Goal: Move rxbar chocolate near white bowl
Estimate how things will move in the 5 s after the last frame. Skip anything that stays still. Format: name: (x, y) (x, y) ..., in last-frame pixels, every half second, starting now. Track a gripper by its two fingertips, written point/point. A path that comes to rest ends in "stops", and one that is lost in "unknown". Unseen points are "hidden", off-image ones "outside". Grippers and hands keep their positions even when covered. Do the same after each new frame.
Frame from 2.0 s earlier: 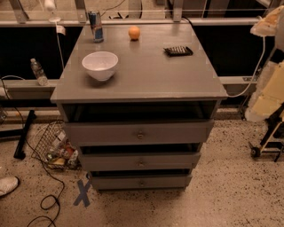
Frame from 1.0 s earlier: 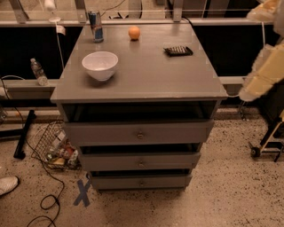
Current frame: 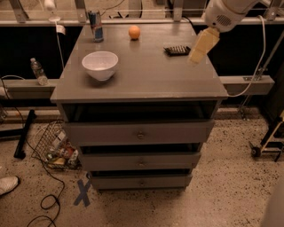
robot gripper: (190, 64)/(201, 17) (179, 59)/(188, 20) (175, 57)/(185, 22) (174, 56)/(187, 25) (174, 55)/(189, 28) (174, 55)/(189, 32) (173, 55)/(188, 35) (170, 56)/(183, 38) (168, 57)/(180, 40) (169, 57)/(179, 43) (169, 57)/(177, 45)

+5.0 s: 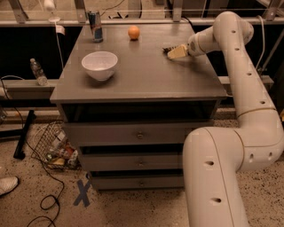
dark chocolate rxbar: (177, 51) (173, 50) (172, 48) (172, 48) (164, 44) (156, 39) (153, 39) (150, 40) (146, 41) (142, 49) (136, 56)
robot gripper: (169, 57)/(177, 45) (173, 54)/(177, 47) (176, 52)/(178, 47) (176, 52)/(178, 47) (170, 44)/(171, 39) (162, 35)/(164, 31) (159, 34)/(160, 30) (157, 35)/(158, 31) (153, 36)/(154, 32) (149, 43)/(151, 39) (145, 51)/(146, 46)

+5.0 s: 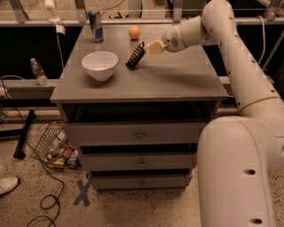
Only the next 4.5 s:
dark chocolate rxbar: (136, 56) (131, 61) (125, 70) (124, 71) (123, 71) (123, 70) (122, 67) stops
robot gripper: (145, 51)/(146, 46) (138, 59)/(140, 54) (132, 75)/(134, 70) (130, 78)/(132, 72) (129, 78)/(132, 72) (127, 80)/(131, 71) (121, 89)/(130, 69) (123, 89)/(134, 66) (126, 86)/(139, 61) (129, 83)/(143, 57)

